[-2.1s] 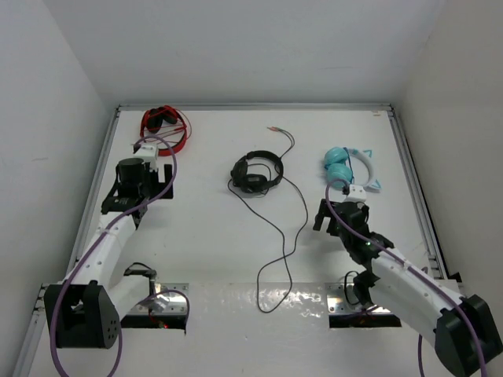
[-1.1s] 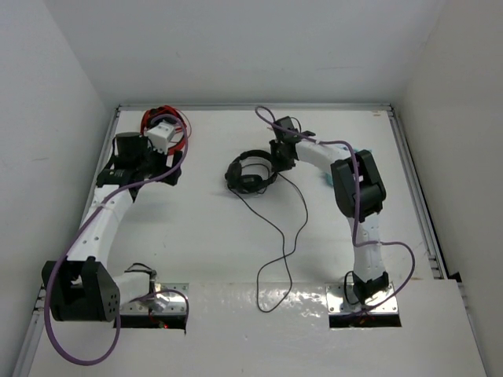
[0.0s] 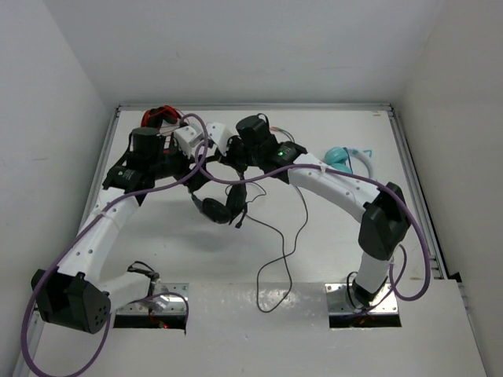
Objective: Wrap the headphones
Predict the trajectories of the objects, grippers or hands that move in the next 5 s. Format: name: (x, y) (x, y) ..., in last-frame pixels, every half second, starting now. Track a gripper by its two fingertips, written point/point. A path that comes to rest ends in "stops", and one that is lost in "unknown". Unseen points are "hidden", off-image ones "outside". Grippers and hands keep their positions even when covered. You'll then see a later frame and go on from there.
black wired headphones: (219, 193) (216, 191) (211, 160) (196, 95) (196, 95) (197, 129) (225, 166) (233, 171) (228, 126) (209, 35) (199, 37)
robot's left gripper: (197, 161)/(211, 175) (201, 162)/(201, 162) (187, 152)/(188, 152) (166, 92)/(166, 92) (162, 89)/(162, 88) (171, 120)/(171, 120) (210, 142)/(210, 142) (226, 152)/(227, 152) (222, 118)/(222, 118) (174, 18)/(175, 18) (170, 37)/(171, 37)
robot's right gripper: (224, 159)/(224, 159) (220, 167)/(225, 156) (274, 106)/(300, 91) (245, 195)/(262, 179) (244, 184)/(250, 180) (262, 91)/(262, 91) (264, 27)/(264, 27) (273, 60)/(273, 60) (308, 103)/(308, 103) (236, 151)/(239, 150) (237, 173)/(255, 165)

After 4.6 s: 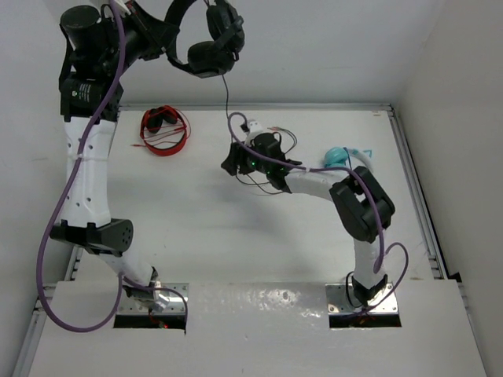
black wired headphones: (207, 38) (196, 37) (188, 37) (190, 51) (193, 95) (202, 135) (208, 134) (217, 120) (223, 95) (218, 59) (214, 44)
robot's left gripper: (172, 27)/(172, 27) (167, 36)/(168, 36) (155, 32)/(156, 32) (164, 53)/(164, 53) (159, 82)/(159, 82) (177, 124)/(178, 124) (184, 118)/(184, 118) (193, 108)/(193, 109) (200, 69)/(201, 70) (194, 37)/(195, 37) (182, 27)/(182, 27)
robot's right gripper: (225, 163)/(236, 160) (243, 176)/(258, 168) (257, 184)/(257, 184) (226, 201)/(226, 201) (189, 198)/(189, 198) (246, 88)/(246, 88) (314, 57)/(314, 57) (326, 65)/(326, 65) (247, 129)/(251, 128) (233, 133)/(247, 129) (252, 177)/(265, 168)

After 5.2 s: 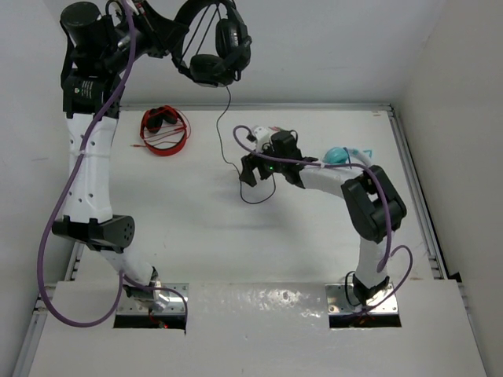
black wired headphones: (213, 42) (205, 36) (194, 58) (193, 124) (211, 117) (224, 91) (220, 116) (232, 137) (233, 141) (220, 130) (228, 134)
robot's left gripper: (182, 25)/(182, 25) (177, 22)/(177, 22) (159, 50)/(159, 50) (160, 102)/(161, 102) (187, 101)/(188, 101) (200, 83)/(200, 83) (207, 111)/(208, 111) (220, 126)/(220, 126) (213, 125)/(214, 126) (194, 101)/(194, 101) (206, 107)/(207, 108)
robot's right gripper: (241, 177)/(255, 164) (229, 166)/(229, 166) (181, 224)/(181, 224) (175, 138)/(175, 138) (226, 85)/(226, 85) (171, 135)/(171, 135) (159, 107)/(159, 107) (210, 37)/(210, 37) (268, 22)/(268, 22) (235, 65)/(235, 65) (294, 44)/(294, 44)

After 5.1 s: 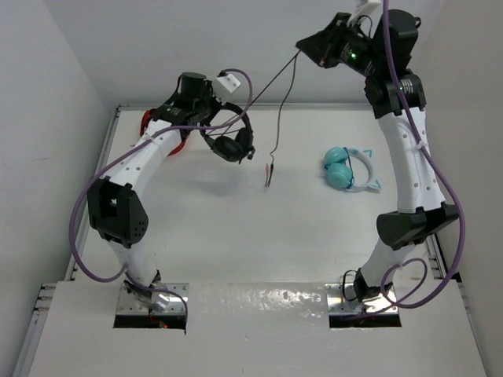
black wired headphones: (229, 134) (242, 146) (233, 108) (225, 80) (217, 57) (186, 43) (180, 49) (207, 151) (221, 165) (236, 164) (250, 140)
robot's left gripper: (209, 109)/(209, 109) (230, 122)/(231, 122) (213, 73)/(214, 73) (204, 46)/(205, 46) (193, 35)/(194, 35) (159, 37)/(159, 36) (149, 45)/(150, 45) (195, 140)/(196, 141) (208, 142)/(209, 143) (223, 141)/(223, 142) (237, 108)/(238, 108)
robot's right gripper: (299, 41)/(299, 41) (313, 58)/(313, 58) (277, 101)/(277, 101) (249, 148)/(256, 141) (273, 178)/(282, 172) (281, 177)/(281, 177) (164, 200)/(164, 200) (193, 203)/(193, 203) (269, 107)/(269, 107) (318, 106)/(318, 106) (309, 133)/(309, 133)

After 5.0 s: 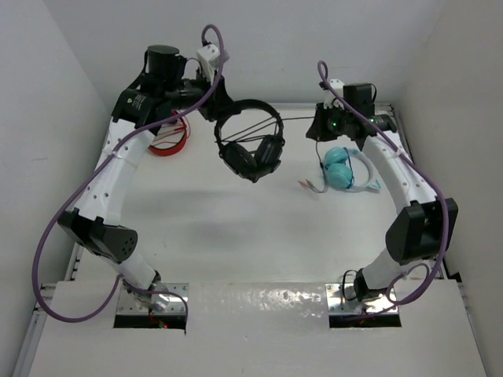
black wired headphones: (250, 141) (261, 107) (262, 99) (262, 97) (260, 101) (258, 100) (255, 97) stops
robot's left gripper: (237, 107)/(238, 108) (247, 73)/(248, 74) (247, 70)/(248, 70) (247, 68)/(248, 68) (246, 69)/(246, 70) (242, 69)/(242, 69) (238, 67)/(239, 67) (237, 68)/(238, 69) stops
robot's right gripper: (309, 133)/(309, 133) (268, 139)/(271, 138) (265, 154)/(274, 151) (262, 163)/(276, 157) (301, 167)/(319, 161) (302, 184)/(318, 171) (274, 190)/(284, 173) (285, 195)/(295, 176) (278, 178)/(294, 163) (273, 180)/(287, 166) (280, 151)/(280, 151)

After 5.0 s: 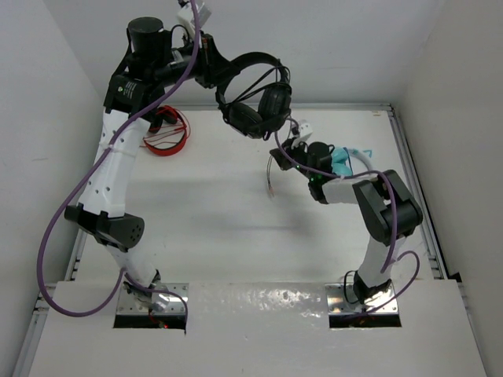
black wired headphones: (254, 97) (248, 106) (231, 79) (216, 85) (204, 131) (208, 158) (219, 164) (227, 157) (224, 154) (225, 142) (229, 136)
robot's left gripper: (235, 67)/(236, 68) (229, 76)/(230, 76) (218, 71)/(218, 71) (185, 65)/(186, 64) (185, 124)/(186, 124) (190, 142)/(191, 142) (206, 137)/(207, 137) (217, 136)/(217, 137) (211, 131)/(211, 131) (211, 114)/(211, 114) (215, 111)/(216, 111)
robot's right gripper: (274, 149)/(274, 149) (346, 140)/(346, 140) (313, 133)/(313, 133) (187, 185)/(187, 185) (169, 190)/(169, 190) (231, 152)/(231, 152) (262, 146)/(262, 146) (257, 161)/(263, 157) (275, 175)/(289, 161) (270, 167)/(287, 150) (262, 133)/(280, 125)

